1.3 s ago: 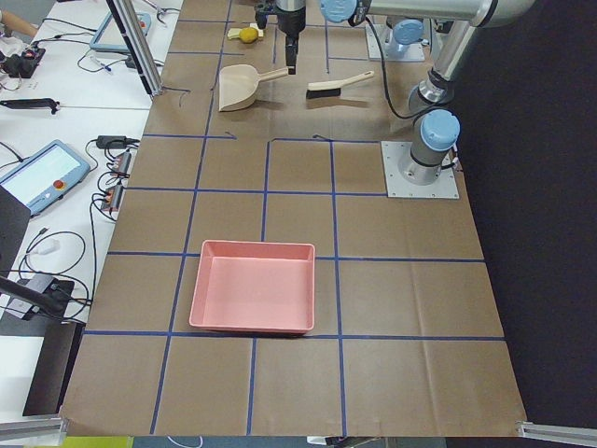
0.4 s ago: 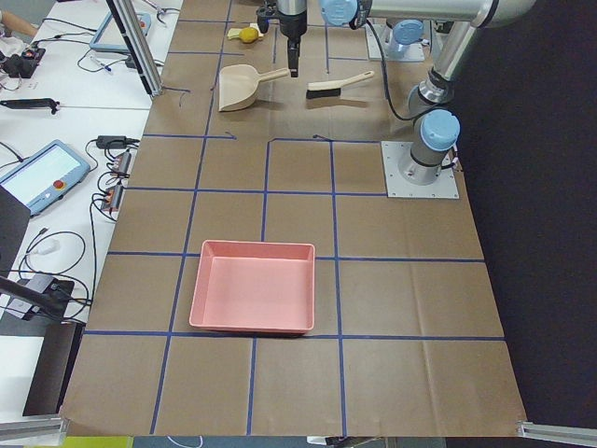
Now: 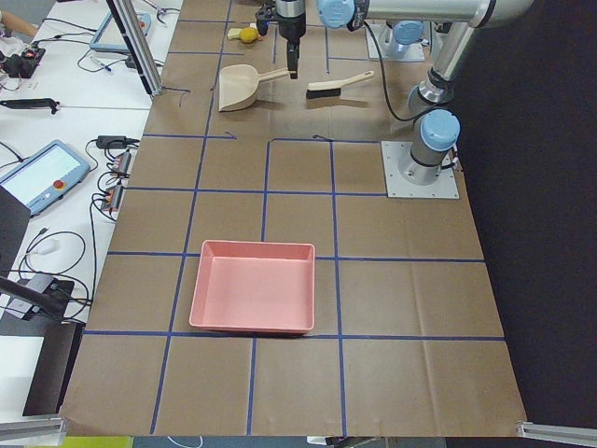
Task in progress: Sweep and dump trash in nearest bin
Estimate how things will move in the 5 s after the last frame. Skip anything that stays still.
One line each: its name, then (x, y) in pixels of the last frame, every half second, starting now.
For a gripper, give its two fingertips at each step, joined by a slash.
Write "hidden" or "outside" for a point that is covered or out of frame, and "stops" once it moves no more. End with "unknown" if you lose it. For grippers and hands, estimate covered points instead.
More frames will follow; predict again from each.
robot's left gripper: (295, 78)/(296, 61) (294, 79)/(296, 62) (296, 75)/(296, 58) (301, 64)/(300, 48) (311, 59)/(307, 46) (325, 64)/(320, 52) (334, 65)/(331, 52) (344, 73)/(340, 60) (356, 80)/(348, 67) (358, 83)/(352, 71) (358, 86)/(351, 74)

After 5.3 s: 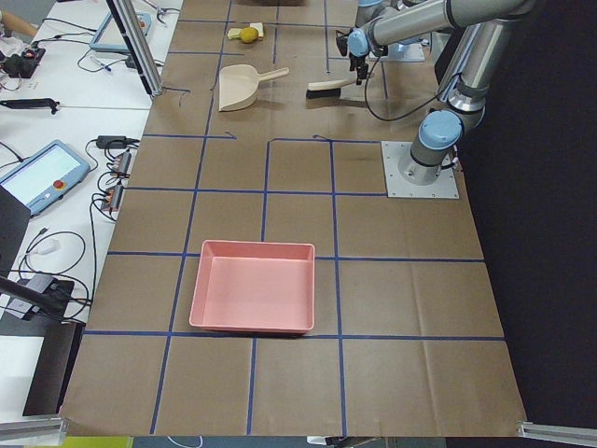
beige hand brush with black bristles: (333, 87) (333, 87) (333, 87) (333, 84) (332, 81) (325, 73) (313, 67) (297, 69) (281, 71) (267, 74) (265, 75)
robot's left gripper: (357, 88)/(351, 76) (358, 90)/(352, 79) (361, 89)/(355, 79) (363, 86)/(360, 80) (364, 83)/(362, 79) (356, 75)/(355, 70) (352, 77)/(351, 73) (341, 76)/(339, 72) (321, 74)/(320, 69) (307, 77)/(307, 73) (307, 77)/(307, 72)
robot's right gripper: outside outside outside outside outside outside outside outside outside (280, 7)/outside (270, 27)/(271, 15)

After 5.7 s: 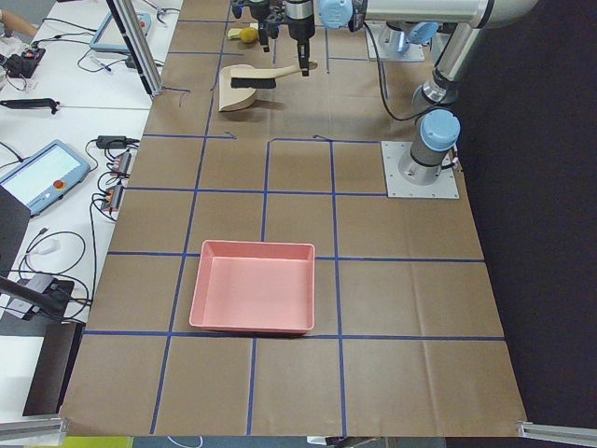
beige dustpan: (243, 85) (243, 85) (243, 85) (243, 85) (243, 85) (243, 85) (243, 84) (241, 82) (239, 79) (242, 56) (245, 32)
robot's right gripper: (268, 57)/(269, 44) (271, 68)/(271, 55) (272, 83)/(271, 69) (275, 89)/(275, 76) (271, 90)/(271, 77) (269, 90)/(269, 77) (269, 90)/(269, 79) (271, 88)/(270, 83) (268, 84)/(268, 79) (268, 63)/(268, 58) (273, 37)/(273, 32)

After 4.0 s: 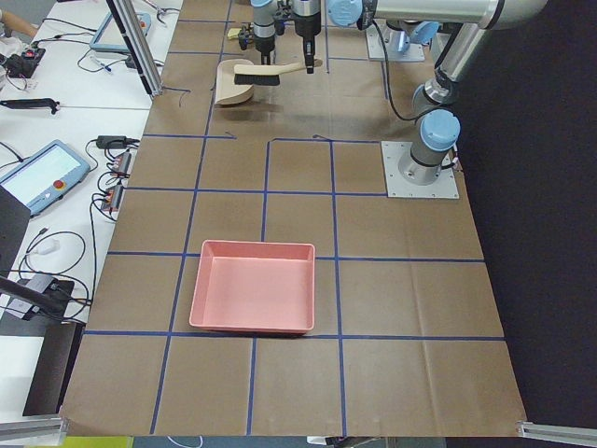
beige hand brush with black bristles: (268, 74) (267, 70) (267, 65) (266, 60) (260, 49) (254, 39) (248, 30) (244, 25) (240, 24) (236, 26) (234, 28)
beige dustpan: (239, 79) (242, 56) (245, 32) (248, 11) (253, 7) (258, 4) (262, 1) hidden (264, 3) (262, 5) (260, 8)
robot's left gripper: (311, 74)/(310, 69) (310, 75)/(310, 70) (308, 71)/(308, 66) (308, 65)/(308, 60) (304, 63)/(305, 58) (292, 51)/(294, 47) (281, 41)/(283, 37) (273, 36)/(276, 32) (270, 39)/(273, 36) (260, 39)/(264, 37) (256, 39)/(259, 37)
robot's right gripper: (268, 83)/(268, 79) (268, 62)/(268, 57) (273, 36)/(273, 32) (276, 10)/(276, 6) outside outside outside outside outside outside outside

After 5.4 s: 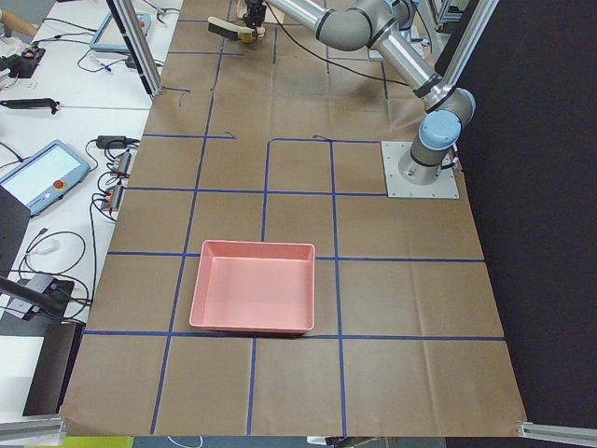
beige hand brush with black bristles: (231, 29) (237, 32) (242, 35) (248, 37) (252, 32) (254, 22) (256, 17) (258, 18) (260, 19) (266, 25) (269, 28)
round yellow potato-like item: (248, 35) (248, 34) (249, 33) (250, 31) (255, 25) (262, 16) (266, 11) stops
robot's left gripper: (256, 44)/(259, 42) (261, 50)/(264, 48) (267, 52)/(270, 50) (271, 51)/(273, 48) (276, 46)/(279, 43) (282, 38)/(284, 34) (291, 30)/(292, 25) (293, 18)/(294, 12) (293, 25)/(294, 20) (302, 26)/(301, 22) (302, 31)/(301, 27)
robot's right gripper: outside outside outside stops

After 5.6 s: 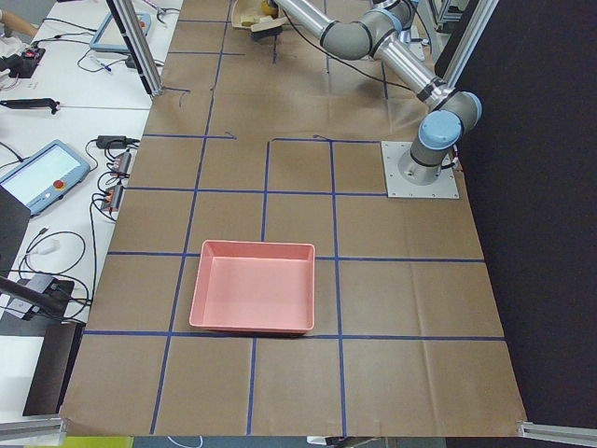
beige hand brush with black bristles: (269, 27) (269, 18) (269, 12) (262, 12) (249, 10) (236, 9) (238, 24) (242, 43) (246, 62) (266, 71) (286, 80)
round yellow potato-like item: (268, 7) (256, 7) (248, 7) (248, 7) hidden hidden hidden hidden hidden hidden hidden
robot's left gripper: (303, 26)/(301, 22) (305, 15)/(304, 10) (304, 7)/(303, 2) (301, 16)/(301, 11) (286, 17)/(286, 13) (273, 14)/(273, 10) (269, 21)/(269, 17) (272, 39)/(272, 35) (290, 58)/(289, 54) (306, 80)/(306, 75) (325, 82)/(325, 77)
robot's right gripper: (261, 3)/(255, 3) (262, 3)/(257, 3) (263, 4)/(257, 4) (263, 4)/(257, 3) (260, 2)/(254, 2) (257, 0)/outside outside outside outside outside outside

